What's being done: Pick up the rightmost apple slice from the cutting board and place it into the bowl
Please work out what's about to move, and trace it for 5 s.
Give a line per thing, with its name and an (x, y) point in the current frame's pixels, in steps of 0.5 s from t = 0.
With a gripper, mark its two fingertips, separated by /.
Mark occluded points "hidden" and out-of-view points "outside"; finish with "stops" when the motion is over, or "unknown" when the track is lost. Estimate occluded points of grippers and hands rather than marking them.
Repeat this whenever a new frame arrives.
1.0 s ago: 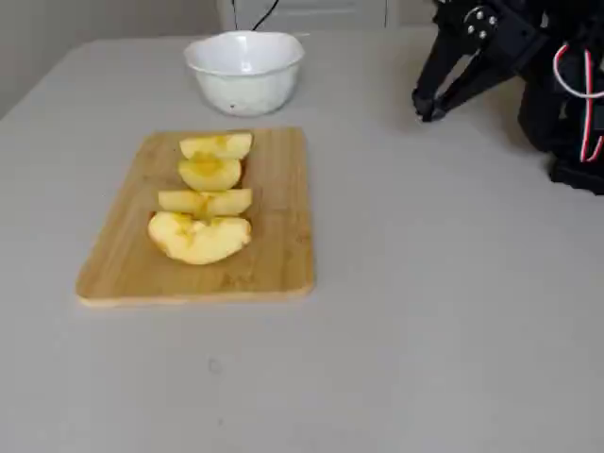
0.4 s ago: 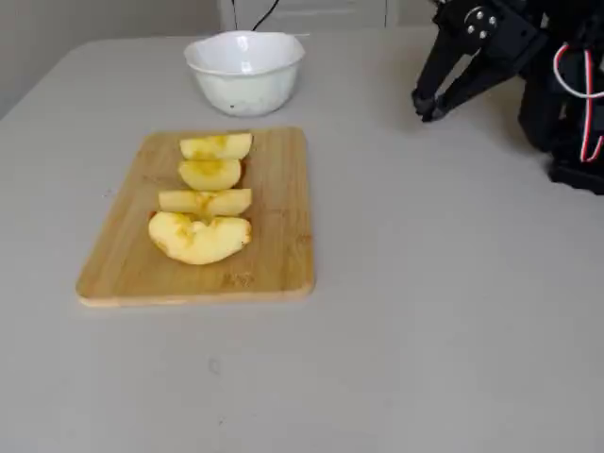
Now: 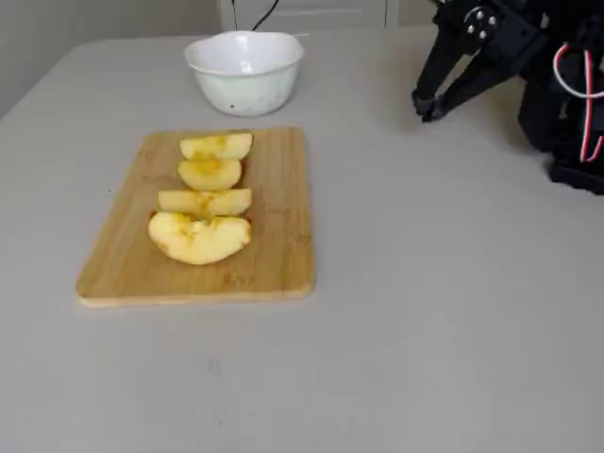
red-skinned apple slice: (216, 146) (216, 146) (216, 146) (216, 146) (216, 146) (216, 146) (216, 146) (216, 146) (233, 143) (235, 143) (235, 102)
black robot gripper: (420, 113)/(427, 120) (420, 113)/(427, 120) (421, 118)/(428, 125) (393, 95)/(396, 94) (307, 82)/(308, 75) (222, 119)/(244, 102) (201, 154)/(235, 131) (205, 158)/(236, 137) (225, 157)/(242, 139) stops

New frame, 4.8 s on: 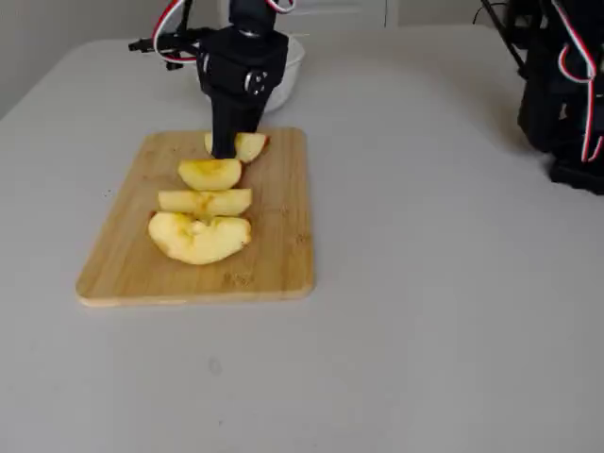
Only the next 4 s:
red-skinned apple slice: (237, 146) (231, 37) (242, 4) (264, 65) hidden hidden hidden hidden hidden
black robot gripper: (223, 158)/(243, 141) outside (256, 11)/(263, 6) (201, 17)/(261, 43) outside outside (417, 126)/(424, 132) stops

